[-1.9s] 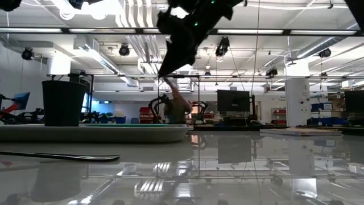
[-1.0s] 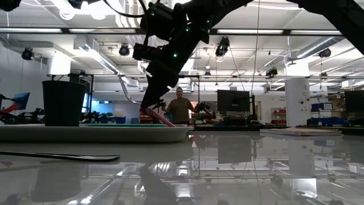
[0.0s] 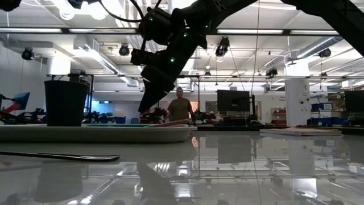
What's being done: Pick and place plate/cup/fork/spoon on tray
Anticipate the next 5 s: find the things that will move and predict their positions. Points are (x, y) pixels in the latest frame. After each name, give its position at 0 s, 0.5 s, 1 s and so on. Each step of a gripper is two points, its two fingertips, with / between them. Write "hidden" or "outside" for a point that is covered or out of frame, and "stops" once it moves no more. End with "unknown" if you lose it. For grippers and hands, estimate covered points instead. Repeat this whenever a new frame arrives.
fork with pink handle: (151, 125) (142, 128) (142, 128) (142, 128) (141, 128) (141, 128) (141, 128) (141, 128) (141, 128) (141, 128) hidden
right gripper: (139, 112)/(144, 111) (145, 106)/(149, 107) (166, 129)/(169, 126) (169, 129)/(172, 128) (167, 129)/(170, 128) (149, 106)/(152, 106) (130, 84)/(134, 84) (89, 79)/(95, 80) (57, 98)/(68, 99) (39, 125)/(60, 128) (7, 147)/(31, 148)

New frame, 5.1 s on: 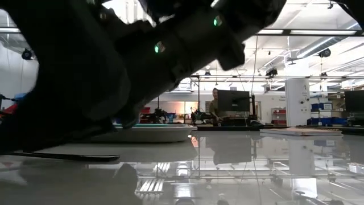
metal spoon: (57, 156) (57, 155) (57, 138) (80, 84) (127, 108) (131, 122) hidden hidden hidden hidden hidden
right gripper: (0, 151)/(24, 151) (0, 158)/(9, 156) (14, 138)/(17, 136) (81, 83)/(84, 84) (128, 108)/(131, 109) (131, 123)/(134, 123) (132, 129)/(137, 128) (140, 119)/(145, 118) (170, 77)/(172, 78) (221, 44)/(223, 45) (263, 28)/(265, 30)
left gripper: outside outside outside outside outside outside outside outside outside (123, 2)/(122, 7) (103, 0)/(102, 2)

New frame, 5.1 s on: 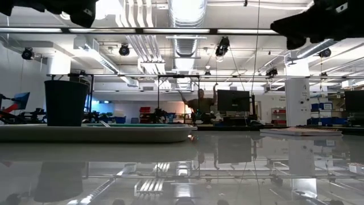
right gripper: (271, 26)/(272, 28) (283, 22)/(284, 24) (291, 17)/(292, 19) (293, 19)/(294, 21) (292, 26)/(293, 28) (291, 30)/(292, 32) (290, 36)/(291, 39) (290, 42)/(291, 44) stops
left gripper: (98, 0)/(97, 1) outside outside (81, 2)/(81, 6) (94, 14)/(95, 18) (91, 19)/(91, 22) (89, 26)/(89, 29) (87, 29)/(88, 33) (87, 32)/(89, 35) stops

